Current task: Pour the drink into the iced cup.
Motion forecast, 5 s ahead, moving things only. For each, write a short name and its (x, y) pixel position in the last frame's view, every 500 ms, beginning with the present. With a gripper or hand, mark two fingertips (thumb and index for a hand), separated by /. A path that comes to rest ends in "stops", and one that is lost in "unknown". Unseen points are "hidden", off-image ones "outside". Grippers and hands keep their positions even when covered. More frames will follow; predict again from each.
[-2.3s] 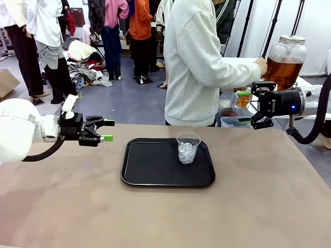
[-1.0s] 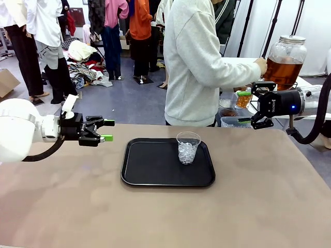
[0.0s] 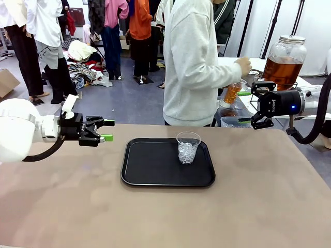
hand on the left: (249, 67)/(251, 68) (229, 90)/(229, 92) (209, 114)/(206, 116) (207, 116)/(204, 118) (204, 118)/(201, 120) (179, 127)/(175, 130) (166, 124)/(163, 127) outside outside outside outside
hand on the right: (226, 87)/(238, 84) (244, 78)/(254, 75) (262, 69)/(270, 66) (263, 72)/(271, 70) (256, 76)/(263, 74) (230, 94)/(233, 92) (223, 111)/(222, 112) (216, 120)/(215, 123) (210, 123)/(212, 126) (204, 125)/(207, 129) (199, 122)/(200, 131)

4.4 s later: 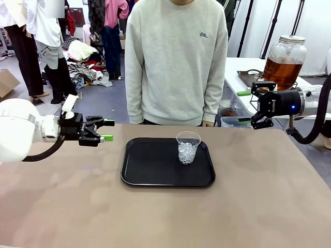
hand on the right: (205, 126)/(208, 129) (200, 122)/(201, 130) (194, 119)/(194, 132) (191, 116)/(190, 133) (190, 117)/(189, 134) (190, 117)/(189, 134) (190, 117)/(189, 134) (191, 116)/(190, 133) stops
robot's right gripper: (238, 120)/(237, 95) (238, 120)/(237, 95) (238, 120)/(237, 95) (238, 120)/(237, 95) (238, 120)/(237, 95) (238, 120)/(237, 95) (238, 120)/(238, 95) (241, 123)/(246, 108) (242, 128)/(247, 116) (241, 128)/(247, 117) (233, 128)/(238, 132)

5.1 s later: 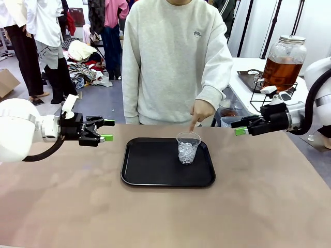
hand on the right: (191, 114)/(190, 132) (192, 114)/(191, 131) (191, 114)/(190, 132) (190, 115)/(189, 132) (192, 114)/(191, 131) (191, 112)/(190, 130) (191, 113)/(190, 130) (193, 117)/(192, 130) (195, 121)/(196, 130) (198, 126)/(200, 130) (199, 127)/(202, 130)
robot's right gripper: (231, 127)/(235, 132) (227, 125)/(228, 133) (227, 125)/(229, 134) (217, 133)/(220, 147) (212, 137)/(216, 151) (212, 137)/(216, 151) (206, 141)/(210, 154) (201, 141)/(204, 154) (196, 142)/(200, 155) (192, 142)/(196, 155) (186, 142)/(190, 155)

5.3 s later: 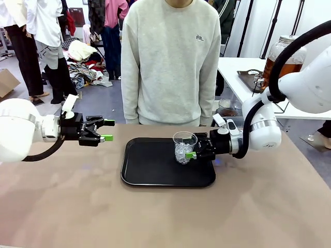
clear plastic cup with ice: (184, 148) (183, 147) (183, 143) (184, 138) (192, 117) (192, 114) stops
hand on the right: (200, 127)/(203, 130) (200, 127)/(203, 130) (200, 127)/(203, 130) (200, 127)/(203, 130) outside outside outside (188, 85)/(202, 87) (179, 96)/(202, 93) (179, 103)/(204, 103) (179, 104)/(203, 104)
robot's right gripper: (183, 142)/(185, 155) (179, 140)/(180, 151) (176, 142)/(176, 151) (179, 135)/(179, 143) (186, 114)/(187, 123) (185, 107)/(187, 115) stops

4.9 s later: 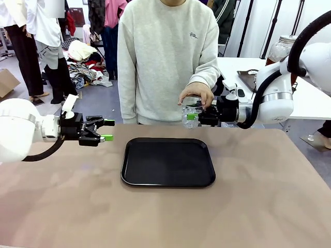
clear plastic cup with ice: (192, 112) (192, 112) (192, 112) (192, 112) (192, 110) (192, 106) (193, 105) (195, 106) (198, 102) (206, 97) (225, 91)
hand on the left: outside outside outside outside outside outside outside outside outside (175, 117)/(172, 119) (228, 83)/(233, 85)
hand on the right: (179, 104)/(203, 104) (179, 104)/(204, 104) (179, 103)/(204, 103) (180, 103)/(204, 103) (180, 101)/(203, 100) (180, 97)/(203, 96) (181, 96)/(203, 95) (183, 97)/(205, 95) (189, 92)/(207, 93) (198, 86)/(212, 90) (215, 80)/(231, 81)
robot's right gripper: (185, 108)/(187, 116) (186, 108)/(187, 116) (186, 108)/(187, 116) (186, 108)/(187, 116) (190, 108)/(193, 119) (199, 113)/(201, 123) (211, 120)/(214, 131) (217, 121)/(220, 134) stops

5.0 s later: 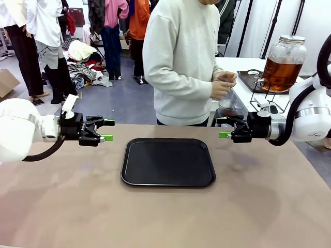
clear plastic cup with ice: (225, 91) (233, 94) (244, 95) (250, 92) stops
hand on the left: (228, 83)/(233, 85) (241, 81)/(247, 81) (258, 71)/(262, 72) (260, 72)/(262, 72) stops
hand on the right: (215, 80)/(231, 81) outside (237, 93)/(246, 89) (242, 92)/(252, 88) stops

